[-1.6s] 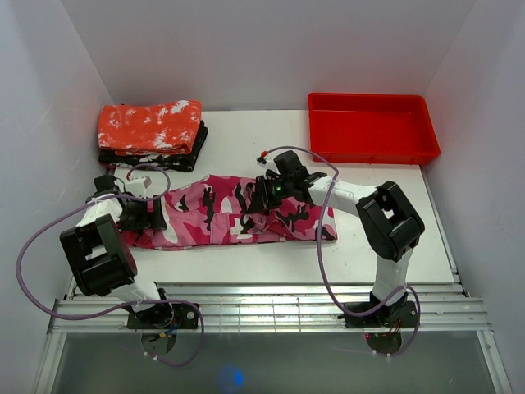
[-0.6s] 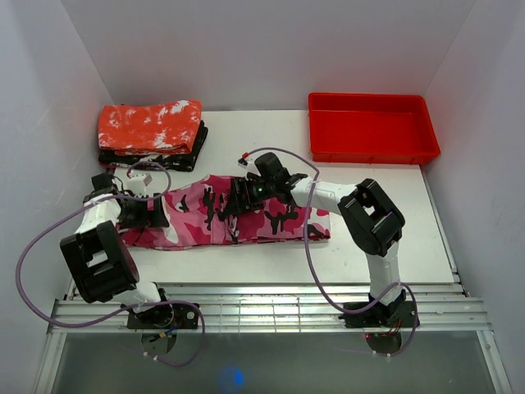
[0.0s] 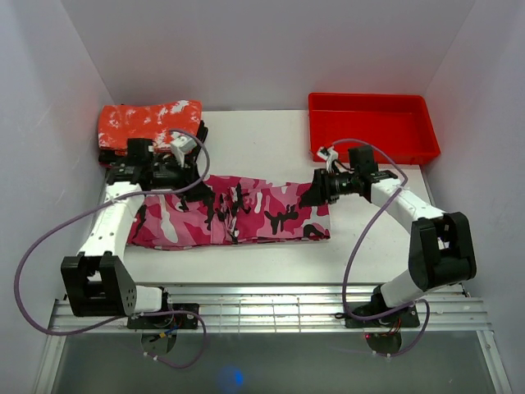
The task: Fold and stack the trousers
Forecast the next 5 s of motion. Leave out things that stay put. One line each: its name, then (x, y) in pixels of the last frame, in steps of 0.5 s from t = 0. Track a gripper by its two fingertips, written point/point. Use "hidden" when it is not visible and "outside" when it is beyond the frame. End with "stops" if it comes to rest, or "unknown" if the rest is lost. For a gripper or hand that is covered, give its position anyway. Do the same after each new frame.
pink camouflage trousers: (225, 213) (224, 212) (222, 211) (218, 210) (229, 209) (272, 208) (295, 207) (285, 206) (275, 205) (263, 204) (254, 204)
robot's left gripper: (206, 187)/(215, 194) (246, 225)/(251, 225) (214, 212)/(227, 213) (170, 196)/(187, 196) (140, 203)/(156, 196) (147, 216)/(161, 210) (178, 216)/(189, 211) (193, 216)/(199, 212) (198, 219)/(198, 219) stops
robot's right gripper: (298, 204)/(303, 202) (304, 235)/(309, 235) (313, 223)/(325, 222) (316, 213)/(328, 213) (320, 211)/(320, 211) (391, 198)/(391, 198) (373, 188)/(373, 188) (341, 172)/(341, 172) (286, 170)/(286, 170) (239, 176)/(239, 176) (211, 191)/(211, 191)

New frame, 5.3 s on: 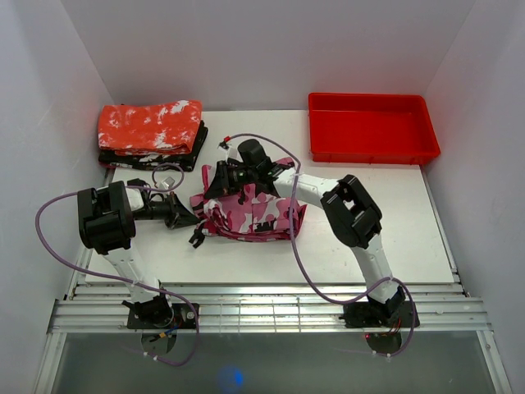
pink camouflage trousers: (249, 204) (246, 204) (244, 204) (242, 206) (241, 207) (239, 207) (236, 206) (232, 206) stops
robot's left gripper: (200, 221)/(200, 221) (200, 221)/(200, 221) (200, 222)/(200, 222) (182, 226)/(187, 218) (155, 191)/(162, 189) (202, 218)/(206, 216) (179, 221)/(185, 216) (180, 192)/(187, 189) (185, 197)/(192, 191) (188, 196)/(193, 192) (224, 200)/(228, 198)
robot's right gripper: (204, 197)/(204, 197) (197, 201)/(197, 201) (192, 202)/(192, 202) (181, 201)/(191, 201) (220, 167)/(227, 164) (267, 213)/(272, 214) (249, 225)/(253, 227) (259, 179)/(264, 179) (260, 183)/(266, 184) (264, 159)/(265, 159) (250, 180)/(250, 180)

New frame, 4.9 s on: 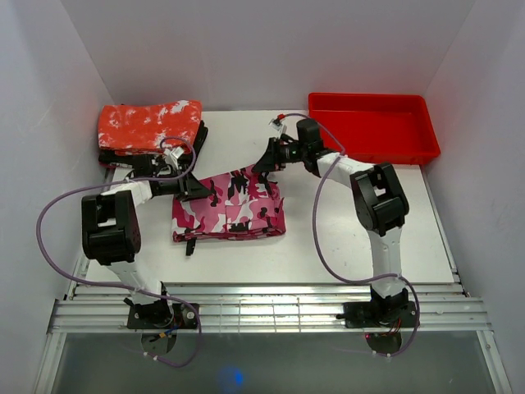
pink camouflage trousers: (231, 205) (230, 206) (230, 207) (230, 207) (229, 205) (227, 202) (225, 199) stops
robot's left gripper: (208, 195)/(212, 192) (231, 214)/(233, 212) (228, 213)/(232, 210) (181, 191)/(195, 186) (154, 211)/(166, 198) (155, 222)/(165, 204) (156, 231)/(165, 210) (159, 227)/(166, 205) (172, 222)/(182, 202) (182, 226)/(189, 209) (189, 215)/(189, 215)
robot's right gripper: (252, 170)/(252, 170) (250, 170)/(252, 172) (254, 164)/(258, 168) (260, 186)/(269, 182) (219, 239)/(223, 215) (215, 238)/(216, 220) (207, 222)/(207, 220) (208, 212)/(208, 211) (207, 214)/(207, 213) (207, 215)/(207, 214) (205, 221)/(210, 212)

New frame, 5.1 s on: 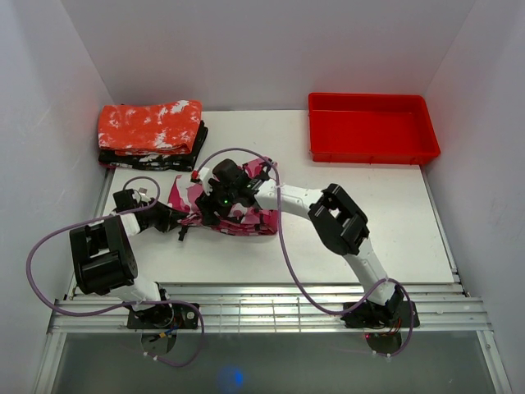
pink camouflage trousers: (226, 199) (227, 200) (225, 200) (225, 201) (224, 198) (210, 160) (180, 105) (161, 89) (156, 103) (152, 115) (151, 116)
robot's left gripper: (189, 215)/(189, 215) (187, 218)/(188, 217) (186, 220)/(186, 219) (185, 221)/(186, 220) (182, 215)/(183, 215) (168, 179)/(169, 179) (135, 112)/(136, 113) (112, 119)/(113, 119) (111, 127)/(112, 126) (93, 124)/(110, 121) (78, 150)/(104, 145)
robot's right gripper: (204, 222)/(211, 210) (270, 187)/(289, 184) (274, 213)/(288, 224) (264, 215)/(270, 221) (265, 213)/(268, 214) (257, 184)/(260, 184) (229, 114)/(232, 113) (195, 129)/(198, 127) (188, 130)/(204, 125) (208, 116)/(228, 109) (267, 90)/(290, 81)

